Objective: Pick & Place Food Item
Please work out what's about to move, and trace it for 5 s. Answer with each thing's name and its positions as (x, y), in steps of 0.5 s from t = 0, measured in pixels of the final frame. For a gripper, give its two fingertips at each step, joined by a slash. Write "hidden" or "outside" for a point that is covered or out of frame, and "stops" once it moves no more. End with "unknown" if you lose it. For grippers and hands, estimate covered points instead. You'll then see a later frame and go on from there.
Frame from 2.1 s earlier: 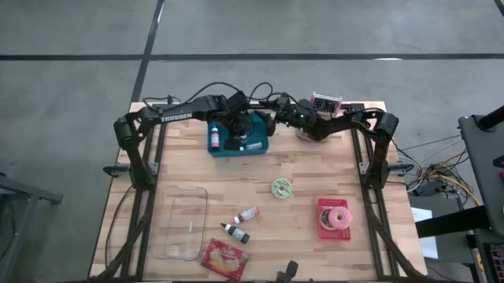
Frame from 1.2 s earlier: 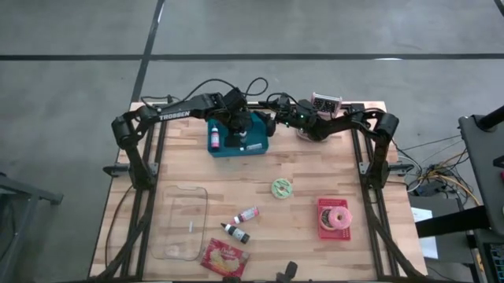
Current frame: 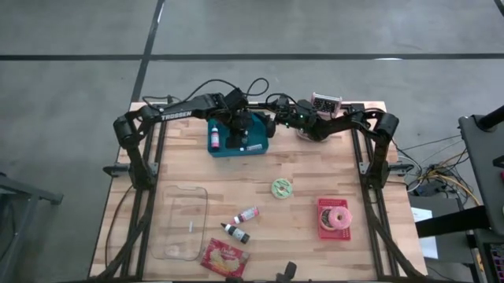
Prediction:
robot's left gripper: (245, 129)/(245, 136) (246, 124)/(246, 132) (226, 120)/(226, 129) (212, 147)/(212, 156) (216, 157)/(215, 167) (219, 158)/(219, 168) stops
robot's right gripper: (254, 112)/(258, 104) (254, 113)/(258, 105) (249, 143)/(249, 133) (253, 172)/(251, 161) (265, 192)/(262, 180) (276, 200)/(274, 189) (283, 200)/(282, 189) (283, 202)/(281, 191) (280, 201)/(279, 192) (282, 195)/(282, 194) (283, 196)/(283, 196)

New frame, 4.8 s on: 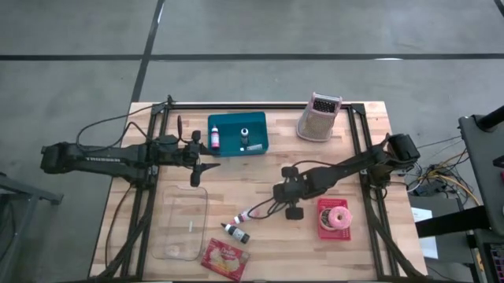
green frosted donut: (283, 188) (292, 195) (307, 202) (322, 210) (331, 212) stops
robot's right gripper: (281, 196)/(281, 196) (291, 201)/(291, 201) (308, 207)/(308, 206) (325, 220)/(325, 220) (329, 218)/(329, 218) (330, 220)/(330, 219) (329, 220)/(330, 220) (329, 223)/(329, 222) (329, 224)/(329, 221) (328, 228)/(330, 218) (327, 231)/(329, 217)

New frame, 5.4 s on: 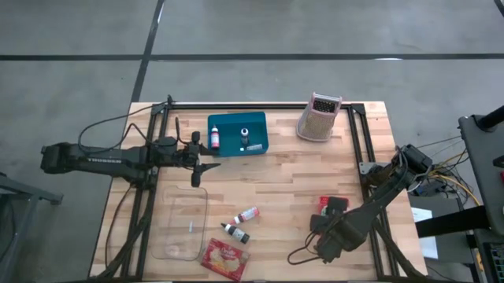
robot's left gripper: (221, 155)/(221, 164) (221, 155)/(221, 164) (221, 155)/(221, 164) (221, 154)/(221, 164) (221, 154)/(221, 163) (221, 154)/(221, 163) (224, 156)/(224, 165) (227, 159)/(227, 168) (230, 173)/(229, 181) (237, 190)/(236, 199) (241, 207)/(240, 220)
robot's right gripper: (325, 231)/(327, 218) (307, 225)/(308, 212) (280, 238)/(277, 223) (267, 218)/(263, 203) (267, 204)/(263, 190) (302, 187)/(299, 172) (310, 178)/(309, 165) (311, 178)/(310, 165) (311, 175)/(310, 163) stops

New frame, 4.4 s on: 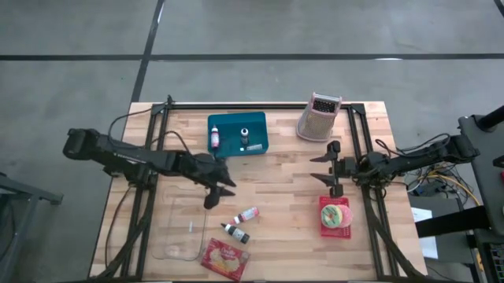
pink bottle with black tip: (246, 215) (246, 215) (246, 215) (246, 215) (247, 214) (246, 211) (246, 211) (246, 211) (246, 211) (246, 210) (243, 198)
robot's left gripper: (236, 186)/(235, 195) (241, 206)/(239, 218) (245, 208)/(245, 221) (244, 207)/(245, 220) (244, 205)/(245, 218) (241, 201)/(243, 214) (239, 198)/(237, 211) (237, 199)/(234, 212) (234, 203)/(232, 211) (233, 206)/(232, 207) (229, 195)/(228, 196)

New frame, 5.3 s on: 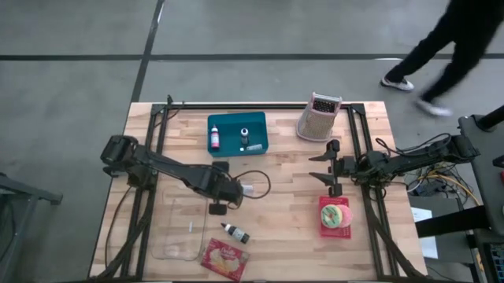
pink bottle with black tip: (241, 189) (232, 159) hidden hidden (223, 128) (223, 129) (224, 133) (225, 138) (226, 140) hidden hidden
robot's left gripper: (226, 185)/(226, 187) (215, 158)/(215, 160) (207, 137)/(207, 138) (213, 122)/(212, 124) (221, 116)/(219, 116) (221, 118)/(219, 119) (224, 125)/(222, 125) (225, 128)/(223, 129) (227, 128)/(222, 129) (229, 130)/(221, 133) (225, 126)/(215, 131)

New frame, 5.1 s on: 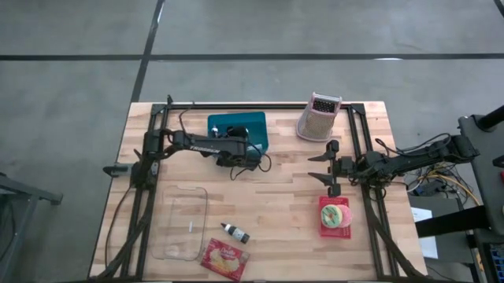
robot's left gripper: (224, 124)/(214, 129) (218, 125)/(210, 133) (233, 155)/(230, 167) (233, 174)/(230, 187) (230, 185)/(228, 199) (228, 189)/(225, 202) (228, 191)/(225, 204) (230, 205)/(225, 216) (228, 217)/(221, 228) (230, 224)/(224, 234) (229, 223)/(224, 234)
robot's right gripper: (308, 172)/(308, 160) (308, 172)/(308, 160) (308, 172)/(308, 160) (308, 172)/(308, 160) (308, 173)/(308, 160) (308, 179)/(306, 167) (307, 182)/(305, 170) (300, 186)/(297, 174) (293, 192)/(290, 180) stops

